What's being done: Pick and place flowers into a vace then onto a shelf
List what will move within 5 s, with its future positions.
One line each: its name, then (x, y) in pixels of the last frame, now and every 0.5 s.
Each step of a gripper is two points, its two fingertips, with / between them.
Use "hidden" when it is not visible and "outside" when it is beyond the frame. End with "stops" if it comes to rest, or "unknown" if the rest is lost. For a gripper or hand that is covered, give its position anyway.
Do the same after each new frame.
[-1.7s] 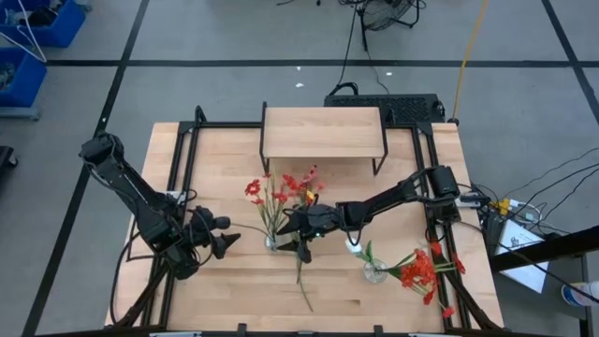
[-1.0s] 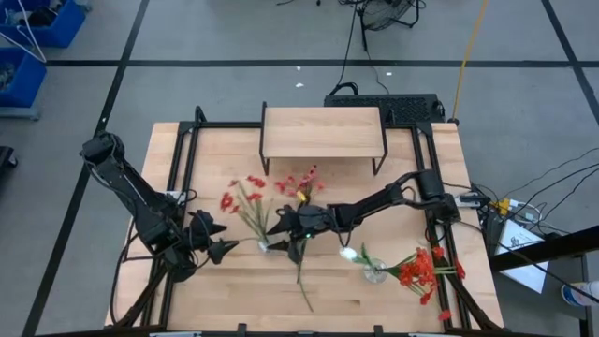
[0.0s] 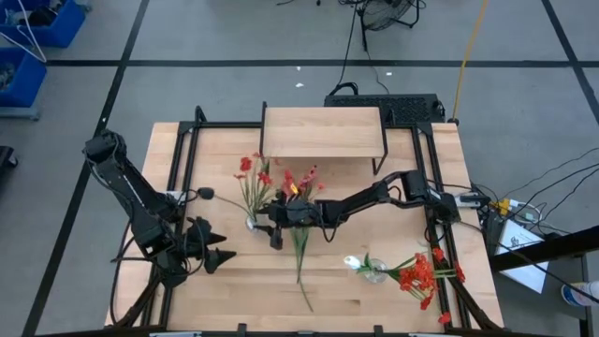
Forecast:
robot's right gripper: (255, 226)/(257, 213) (253, 227)/(256, 213) (252, 233)/(257, 213) (263, 223)/(271, 204) (269, 220)/(279, 207) (278, 220)/(290, 211) (282, 220)/(298, 218) (284, 229)/(300, 226) (287, 231)/(301, 228) (293, 228)/(301, 225) (293, 224)/(294, 224)

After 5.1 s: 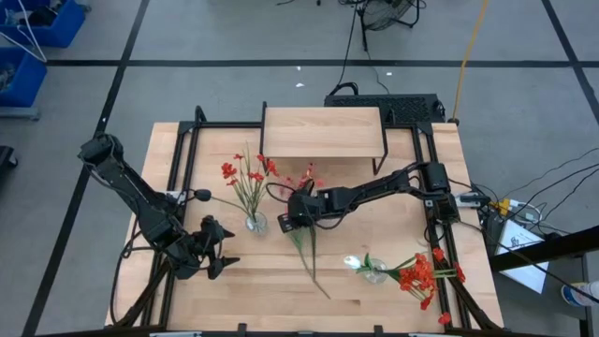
black tulip: (225, 203) (225, 203) (225, 203) (225, 203) (225, 202) (227, 200) (228, 199) (229, 198) (231, 196) stops
pink tulip: (300, 244) (293, 232) (300, 190) (328, 178) (359, 187) (375, 207) (379, 212) (380, 190) (382, 186) (386, 186) (394, 205)
robot's left gripper: (235, 237)/(240, 260) (234, 237)/(239, 260) (235, 232)/(241, 256) (238, 226)/(247, 245) (241, 218)/(253, 233) (243, 215)/(256, 229) (244, 215)/(258, 229) (246, 211)/(260, 223) (249, 210)/(263, 221) stops
robot's right gripper: (288, 222)/(288, 222) (281, 203)/(281, 203) (293, 163)/(293, 163) (329, 152)/(329, 152) (364, 176)/(364, 176) (378, 199)/(378, 199) (384, 212)/(384, 212) (381, 174)/(381, 174) (387, 173)/(387, 173) (390, 179)/(390, 179) (397, 196)/(397, 196)

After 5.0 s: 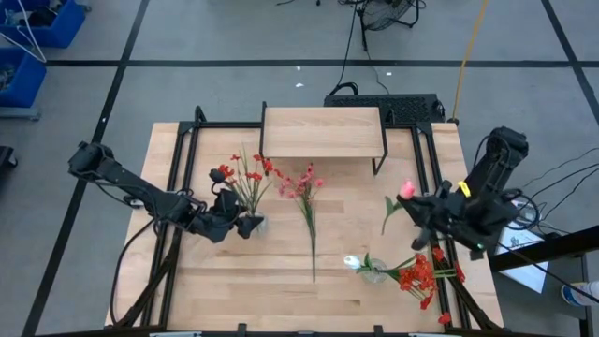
clear glass vase: (375, 271) (375, 271) (375, 271) (375, 271) (375, 271) (375, 271) (375, 271) (375, 272) (376, 277) stops
pink tulip: (394, 204) (397, 223) (396, 225) (398, 221) (396, 226) (393, 229) (390, 230) (384, 238) (380, 250) stops
white tulip: (363, 266) (363, 266) (363, 266) (363, 266) (363, 266) (363, 266) (363, 266) (364, 266) (369, 267) (378, 267) (375, 262)
dense red flower bunch: (419, 276) (419, 276) (419, 276) (419, 276) (419, 276) (419, 276) (419, 277) (417, 281) (408, 295) (396, 311) (403, 306)
robot's left gripper: (250, 208)/(264, 217) (252, 200)/(267, 208) stops
robot's right gripper: (397, 194)/(397, 194) (402, 209)/(402, 209) (401, 212)/(401, 212) (403, 207)/(403, 207) (403, 212)/(403, 212) (395, 218)/(395, 218) (397, 208)/(397, 208) (388, 225)/(388, 224) (379, 241)/(379, 240) (379, 240)/(379, 240) (381, 239)/(382, 236)

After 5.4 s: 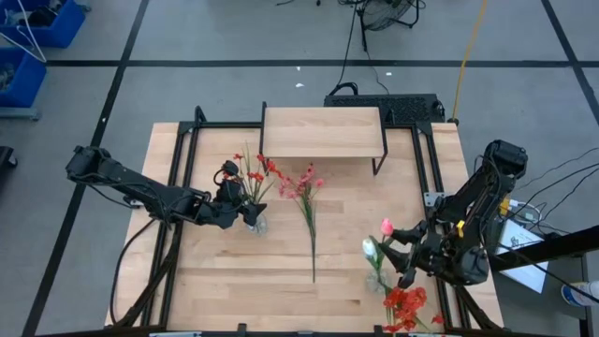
clear glass vase: (256, 223) (256, 223) (256, 223) (256, 223) (256, 223) (257, 224) (257, 231) (257, 239) stops
sparse red flower bunch: (252, 183) (252, 183) (252, 183) (252, 183) (252, 183) (251, 185) (249, 192) (247, 199) (242, 204) stops
black tulip: (241, 191) (241, 191) (241, 191) (241, 191) (241, 191) (242, 192) (243, 199) (244, 206) stops
pink tulip: (382, 247) (382, 246) (381, 245) (370, 240) (366, 246) stops
robot's left gripper: (252, 196)/(267, 204) (252, 196)/(267, 204) (252, 196)/(267, 204) (252, 195)/(267, 204) (252, 195)/(267, 204) (252, 195)/(267, 205) (256, 210)/(268, 223) (251, 240)/(252, 261) (233, 258)/(230, 278) (241, 241)/(239, 261) (229, 209)/(215, 228)
robot's right gripper: (379, 243)/(384, 230) (380, 242)/(384, 229) (382, 246)/(387, 232) (387, 246)/(388, 236) (393, 220)/(391, 218) (397, 186)/(394, 177) (348, 175)/(353, 165) (310, 173)/(316, 165) (304, 166)/(309, 159) stops

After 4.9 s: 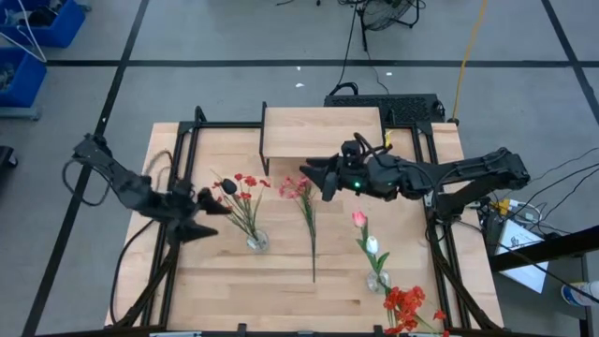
pink blossom bunch: (306, 210) (306, 210) (306, 210) (306, 210) (306, 210) (306, 210) (311, 209) (312, 205) (304, 189) (290, 180) (294, 165)
robot's left gripper: (233, 214)/(220, 233) (225, 200)/(211, 220) (226, 201)/(214, 222) (227, 197)/(217, 219) (227, 198)/(218, 221) (227, 196)/(219, 219) stops
robot's right gripper: (300, 166)/(306, 161) (286, 181)/(291, 178) (283, 203)/(292, 202) (295, 215)/(304, 214) (301, 223)/(317, 221) (305, 226)/(320, 222) (318, 229)/(323, 227) (312, 214)/(312, 214) (306, 194)/(306, 194) (289, 188)/(289, 188) (295, 171)/(295, 171)

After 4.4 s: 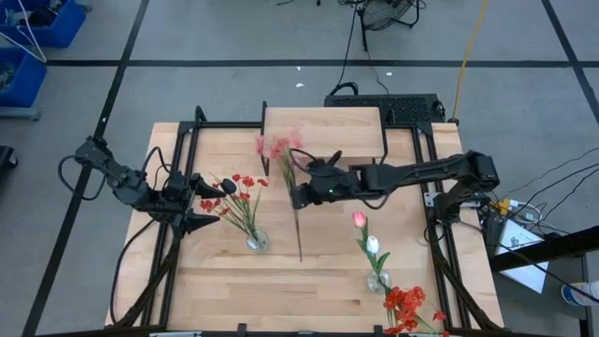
pink blossom bunch: (289, 183) (293, 168) (297, 153) (320, 156) (332, 167) (335, 165) (338, 155) (359, 166) (418, 196) (440, 204) (438, 213)
robot's left gripper: (228, 195)/(221, 218) (227, 194)/(222, 216) (227, 191)/(223, 212) (226, 186)/(224, 204) (224, 178)/(225, 193) (226, 179)/(228, 196) (226, 178)/(228, 199) stops
robot's right gripper: (291, 193)/(291, 193) (295, 173)/(295, 173) (299, 175)/(299, 175) (325, 179)/(325, 179) (328, 194)/(328, 194) (326, 187)/(326, 187) (327, 169)/(327, 169) (344, 180)/(344, 180) (395, 211)/(395, 211) (414, 228)/(414, 228) (409, 233)/(409, 233)

